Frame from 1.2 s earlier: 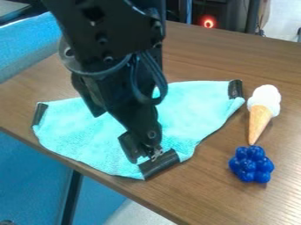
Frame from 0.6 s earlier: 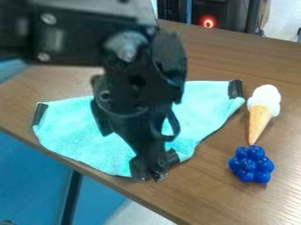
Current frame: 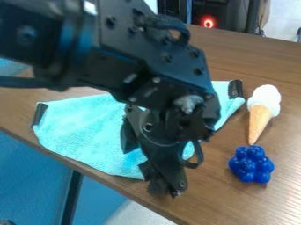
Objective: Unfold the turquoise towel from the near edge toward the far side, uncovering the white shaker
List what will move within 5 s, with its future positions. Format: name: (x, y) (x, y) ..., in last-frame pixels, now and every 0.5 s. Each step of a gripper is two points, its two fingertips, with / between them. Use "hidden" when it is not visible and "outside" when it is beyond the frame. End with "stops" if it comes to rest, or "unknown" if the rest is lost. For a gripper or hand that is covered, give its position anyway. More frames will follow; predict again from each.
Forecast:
turquoise towel with black taped corners: (135, 125) (136, 124) (136, 124) (136, 123) (136, 120) (136, 115) (134, 104) (132, 96) (132, 92) stops
black robot gripper: (156, 193)/(127, 152) (165, 184)/(141, 146) (157, 176)/(146, 158) (143, 169)/(138, 163) (127, 135)/(122, 130) (111, 95)/(107, 91) (101, 67)/(98, 64) (94, 48)/(91, 44) (96, 39)/(93, 36) (100, 33)/(97, 30) (102, 31)/(99, 28)

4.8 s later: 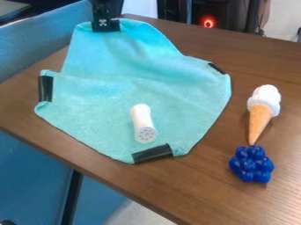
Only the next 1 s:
black robot gripper: (102, 31)/(99, 28) (101, 30)/(98, 27) (99, 38)/(109, 21)

